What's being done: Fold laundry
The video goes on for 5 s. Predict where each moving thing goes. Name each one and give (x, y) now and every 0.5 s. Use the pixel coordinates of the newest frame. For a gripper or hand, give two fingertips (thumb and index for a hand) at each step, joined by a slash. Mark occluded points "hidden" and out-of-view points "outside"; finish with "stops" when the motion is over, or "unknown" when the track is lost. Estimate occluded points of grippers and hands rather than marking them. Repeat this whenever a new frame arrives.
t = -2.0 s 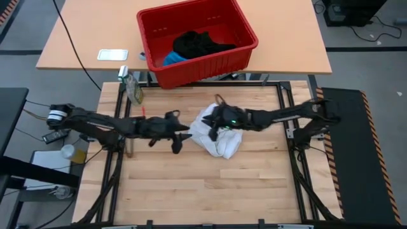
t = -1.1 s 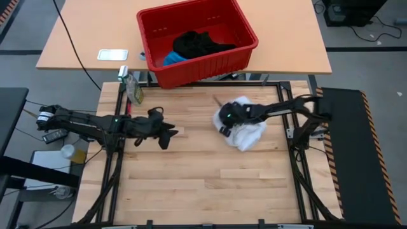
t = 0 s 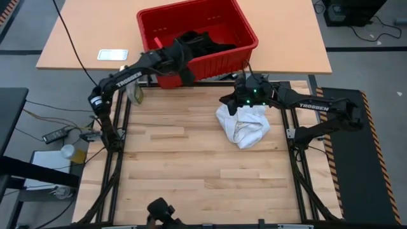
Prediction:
black garment: (199, 46) (197, 43) (194, 41) (193, 40) (193, 40) (197, 44) (200, 46) (200, 46) (200, 46) (199, 43) (197, 27)
hand on the left: outside outside (131, 197)/(122, 191) (129, 201)/(120, 195) (130, 206)/(121, 201) (151, 213)/(141, 205) (178, 205)/(168, 194) (185, 193)/(175, 181) (180, 186)/(171, 174) (175, 184)/(169, 171) (172, 202)/(172, 186)
hand on the right: outside outside outside outside (251, 203)/(261, 192) (262, 205)/(272, 194) outside outside outside outside outside
robot's left gripper: (182, 63)/(187, 69) (170, 62)/(173, 68) (158, 53)/(161, 58) (155, 52)/(161, 59) (157, 50)/(163, 57) (173, 48)/(180, 54) (184, 43)/(190, 46) (188, 43)/(194, 45) (188, 56)/(192, 58) (194, 22)/(194, 22) outside
robot's right gripper: (219, 100)/(221, 98) (219, 92)/(220, 91) (221, 82)/(223, 81) (218, 57)/(223, 53) (229, 44)/(235, 41) (239, 52)/(243, 49) (241, 44)/(246, 41) (236, 54)/(241, 51) (229, 63)/(234, 59) (232, 61)/(236, 57) (227, 55)/(232, 51)

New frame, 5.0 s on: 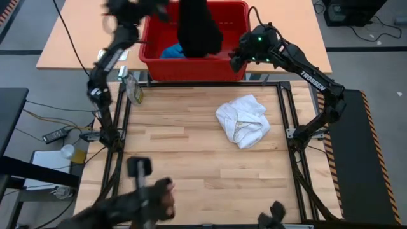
black garment: (197, 27) (173, 55) (161, 110) (168, 139) (180, 160) (187, 173) stops
robot's left gripper: outside outside (124, 47)/(124, 47) (196, 104)/(196, 104) (191, 132)/(191, 132) (177, 154)/(177, 154) (174, 157)/(174, 158) (178, 151)/(178, 161) (180, 133)/(183, 143) (177, 146)/(182, 156) (164, 147)/(172, 153)
robot's right gripper: (227, 55)/(232, 51) (196, 82)/(197, 77) (200, 65)/(203, 59) (220, 102)/(222, 96) (218, 131)/(220, 125) (208, 147)/(211, 144) (206, 145)/(210, 144) (196, 150)/(200, 149) (198, 152)/(201, 149) (224, 147)/(225, 142) (227, 151)/(229, 145)

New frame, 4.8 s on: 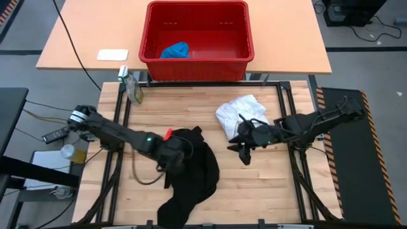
black garment: (187, 173) (187, 173) (187, 173) (187, 173) (191, 155) (200, 133) (207, 128) (198, 144) (200, 141) stops
robot's left gripper: (171, 152)/(177, 160) (165, 146)/(171, 150) (163, 149)/(169, 150) (180, 137)/(180, 138) (193, 108)/(193, 108) (213, 96)/(213, 96) (201, 95)/(201, 96) (197, 110)/(197, 110) (198, 108)/(198, 109) (199, 105)/(199, 105) (181, 115)/(181, 116)
robot's right gripper: (227, 148)/(229, 142) (223, 151)/(224, 145) (223, 153)/(224, 146) (222, 152)/(223, 145) (214, 133)/(215, 124) (210, 120)/(212, 107) (227, 115)/(228, 103) (214, 129)/(213, 117) (216, 125)/(217, 113) (207, 121)/(210, 111) (224, 116)/(224, 116)

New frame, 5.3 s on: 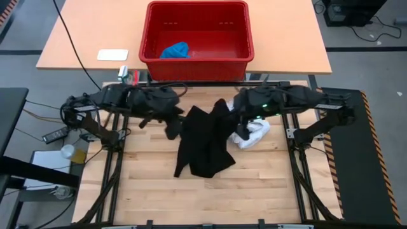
black garment: (205, 141) (205, 141) (205, 141) (205, 143) (201, 134) (193, 117) (185, 131) (185, 141) (187, 143) (190, 148) (190, 150)
robot's left gripper: (184, 113)/(187, 119) (209, 118)/(214, 130) (212, 112)/(215, 119) (210, 111)/(210, 112) (192, 98)/(192, 99) (177, 77)/(177, 78) (171, 95)/(171, 96) (165, 99)/(165, 100) (164, 102)/(164, 102) (163, 120)/(163, 121) (158, 133)/(159, 134)
robot's right gripper: (223, 118)/(223, 118) (216, 122)/(216, 122) (217, 128)/(217, 127) (217, 131)/(217, 127) (238, 103)/(238, 92) (226, 111)/(225, 101) (203, 125)/(202, 114) (203, 133)/(202, 123) (194, 129)/(194, 122) (213, 123)/(213, 123) (211, 141)/(211, 141)

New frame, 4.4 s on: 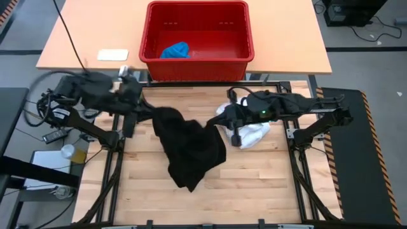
black garment: (190, 148) (190, 150) (190, 152) (190, 155) (190, 155) (190, 155) (190, 155) (190, 154) (190, 154) (189, 155) (179, 165)
robot's left gripper: (163, 115)/(163, 115) (159, 131)/(159, 131) (158, 135)/(162, 142) (186, 137)/(190, 145) (188, 154)/(192, 160) (183, 150)/(188, 155) (184, 147)/(189, 152) (188, 147)/(193, 153) (189, 145)/(193, 150) (183, 145)/(184, 145) (154, 169)/(154, 169)
robot's right gripper: (210, 122)/(210, 122) (214, 136)/(214, 136) (203, 150)/(203, 149) (199, 143)/(199, 143) (199, 133)/(199, 133) (199, 133)/(199, 133) (199, 133)/(199, 133) (199, 133)/(199, 132) (198, 133)/(198, 132) (197, 135)/(198, 133) (208, 155)/(206, 145)

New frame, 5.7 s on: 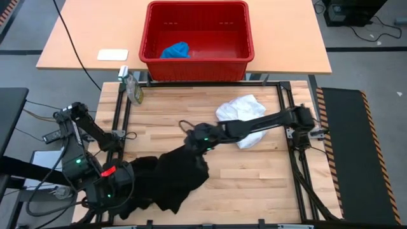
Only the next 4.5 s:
black garment: (162, 182) (164, 179) (163, 161) (156, 110) (176, 132) (179, 160) (179, 162) (181, 161) stops
robot's left gripper: (129, 190)/(129, 191) (141, 185)/(141, 185) (147, 142)/(148, 143) (133, 75)/(133, 76) (162, 129)/(162, 130) (155, 183)/(155, 183) (159, 176)/(159, 176) (163, 156)/(163, 156) (172, 154)/(172, 154) (172, 154)/(172, 154)
robot's right gripper: (183, 165)/(181, 156) (170, 166)/(169, 158) (186, 135)/(183, 125) (207, 117)/(206, 106) (214, 114)/(214, 104) (212, 146)/(209, 137) (199, 166)/(196, 157) (191, 164)/(188, 154) (191, 157)/(190, 157) (192, 157)/(191, 154)

